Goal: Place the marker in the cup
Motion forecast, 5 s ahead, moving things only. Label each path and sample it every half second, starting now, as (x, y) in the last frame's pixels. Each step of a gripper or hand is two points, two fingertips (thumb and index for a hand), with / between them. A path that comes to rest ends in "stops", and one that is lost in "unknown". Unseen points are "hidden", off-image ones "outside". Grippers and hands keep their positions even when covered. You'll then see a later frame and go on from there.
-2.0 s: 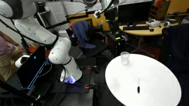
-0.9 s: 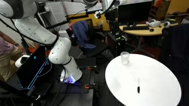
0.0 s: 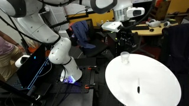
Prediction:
human hand on the right: (24, 49)/(25, 52) (25, 48)/(26, 51) (27, 47)/(28, 50) (27, 47)/(28, 50) (28, 48)/(28, 51) (28, 48)/(29, 51) (28, 48)/(29, 51) (28, 48)/(29, 52) (28, 48)/(29, 51) (28, 47)/(29, 50) (29, 47)/(29, 50)
gripper: (134, 50)/(123, 46) (141, 56)/(127, 52) (146, 59)/(131, 56) (145, 65)/(132, 61) (145, 67)/(132, 62) (146, 67)/(132, 63) (146, 70)/(133, 67) (144, 75)/(131, 71) (145, 80)/(132, 76) (148, 81)/(135, 78) (147, 83)/(135, 79)

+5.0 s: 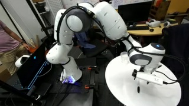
white marker with black cap: (139, 86) (139, 86) (139, 86) (139, 86) (139, 86) (140, 85) (142, 86) (142, 84) (143, 77) (143, 68) (141, 62)
gripper: (147, 83)/(135, 79) (149, 86)/(137, 82) (147, 87)/(136, 83) (147, 87)/(135, 83) (146, 88)/(135, 83) (144, 87)/(139, 85) (143, 87)/(141, 86) (143, 85)/(142, 84) (144, 77)/(142, 76) (144, 69)/(142, 69) (143, 62)/(141, 62)

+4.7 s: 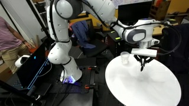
white marker with black cap: (143, 65) (140, 60) (137, 56) (133, 53) (131, 52) (129, 52) (128, 52) (127, 53) stops
human hand on the left: outside outside outside outside outside (1, 25)/(2, 28) (1, 25)/(3, 28) (2, 25)/(4, 27) (3, 24)/(5, 27) (4, 25)/(7, 27) (5, 25)/(8, 28)
gripper: (144, 66)/(142, 65) (142, 60)/(140, 60) (139, 56)/(137, 56) (135, 54)/(133, 54) (132, 53)/(131, 53) (130, 54)/(129, 54) (129, 53)/(127, 53) (127, 53)/(126, 53) (125, 54)/(124, 54) (125, 54)/(123, 53) (128, 54)/(127, 54)

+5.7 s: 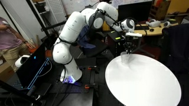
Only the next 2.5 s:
white marker with black cap: (127, 54) (126, 58) stops
human hand on the right: (32, 45)/(32, 48) (32, 45)/(32, 48) (32, 45)/(33, 48) (31, 45)/(32, 48) (29, 46)/(29, 49) (25, 47)/(25, 51)
human hand on the left: (6, 25)/(9, 27) (6, 25)/(9, 27) (4, 26)/(7, 28) (1, 27)/(3, 29) outside outside
gripper: (129, 54)/(128, 54) (131, 53)/(126, 53) (134, 52)/(125, 51) (139, 51)/(129, 50) (151, 53)/(139, 52) (164, 59)/(149, 57)

